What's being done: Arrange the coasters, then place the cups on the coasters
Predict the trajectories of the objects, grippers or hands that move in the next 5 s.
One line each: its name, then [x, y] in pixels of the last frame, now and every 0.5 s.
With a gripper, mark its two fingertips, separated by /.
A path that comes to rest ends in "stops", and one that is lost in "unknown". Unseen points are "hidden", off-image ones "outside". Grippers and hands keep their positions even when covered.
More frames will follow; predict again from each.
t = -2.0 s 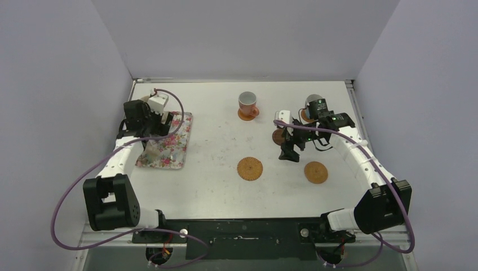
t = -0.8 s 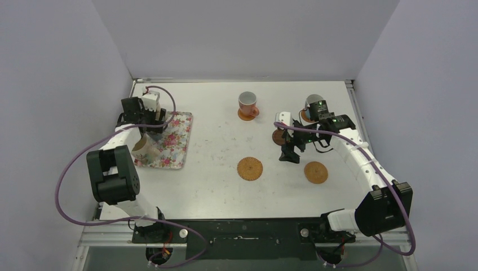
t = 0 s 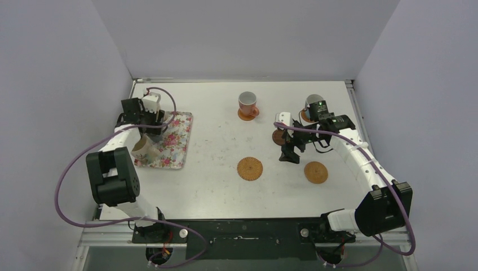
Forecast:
small grey mug: [156, 133] [161, 132] [195, 133] [216, 138] [225, 143] stops
robot's left gripper: [146, 124]/[161, 127] [153, 122]/[167, 127] [190, 123]/[203, 132] [215, 127]/[225, 139] [221, 130]/[230, 142] [223, 132]/[232, 144] [224, 134]/[232, 146] [222, 131]/[234, 148] [186, 109]/[204, 123] [158, 141]/[179, 149] [159, 138]/[179, 147]
robot's right gripper: [279, 159]/[281, 137] [279, 159]/[281, 137] [280, 160]/[281, 138] [280, 162]/[281, 140] [280, 162]/[280, 140] [280, 162]/[280, 140] [280, 162]/[280, 140] [280, 162]/[280, 141] [272, 153]/[275, 133] [242, 150]/[246, 133] [237, 153]/[243, 137]

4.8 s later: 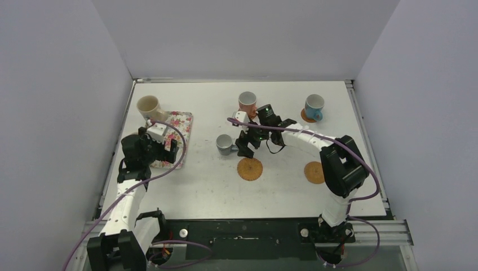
small grey mug: [226, 145] [226, 145] [226, 145] [226, 145] [226, 145] [226, 144] [229, 144] [233, 142] [245, 131] [263, 124] [283, 124]
robot's right gripper: [238, 154]/[243, 137] [235, 150]/[241, 135] [234, 152]/[238, 142] [233, 151]/[236, 143] [233, 150]/[235, 145] [233, 150]/[234, 148] [236, 152]/[237, 150] [240, 147]/[241, 145] [251, 136]/[252, 134] [268, 124]/[269, 122] [289, 130]/[291, 129]

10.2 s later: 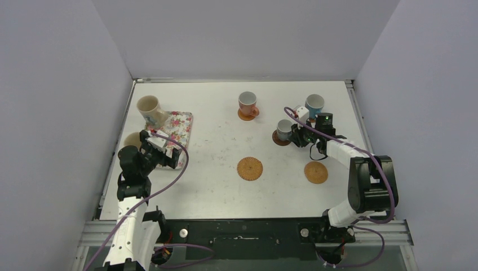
robot's left gripper: [161, 136]/[182, 148] [161, 136]/[182, 148] [161, 136]/[182, 148] [161, 136]/[182, 148] [161, 136]/[181, 148] [149, 118]/[172, 129] [152, 111]/[174, 118] [156, 113]/[177, 118] [153, 113]/[172, 115] [148, 114]/[165, 112] [147, 115]/[163, 112]
robot's right gripper: [290, 138]/[292, 136] [289, 138]/[291, 136] [288, 139]/[291, 136] [287, 140]/[293, 135] [286, 138]/[301, 125] [289, 133]/[307, 121] stops

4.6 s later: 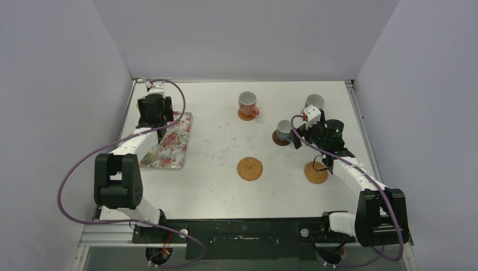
tall cream patterned mug: [152, 112] [152, 111] [151, 111] [150, 111] [150, 111] [149, 112] [150, 111] [150, 112] [151, 117] [152, 125] [153, 127]
robot's left gripper: [148, 114]/[164, 112] [147, 115]/[164, 112] [148, 116]/[166, 114] [149, 116]/[165, 115] [148, 115]/[161, 114] [149, 115]/[163, 114] [153, 119]/[166, 118] [158, 120]/[162, 119] [157, 127]/[161, 126] [164, 132]/[167, 132] [164, 131]/[170, 132]

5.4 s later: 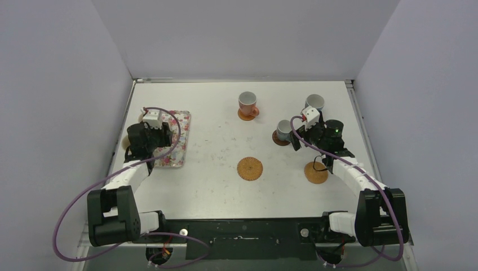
tall cream patterned mug: [153, 128] [153, 128] [153, 128] [153, 128] [154, 127] [164, 121] [170, 118] stops
robot's left gripper: [160, 131]/[171, 132] [155, 127]/[168, 129] [143, 119]/[165, 121] [137, 122]/[160, 120] [139, 118]/[159, 117] [147, 115]/[165, 116] [152, 112]/[169, 114] [160, 99]/[179, 107] [178, 93]/[190, 109] [181, 105]/[189, 120] [179, 107]/[183, 117]

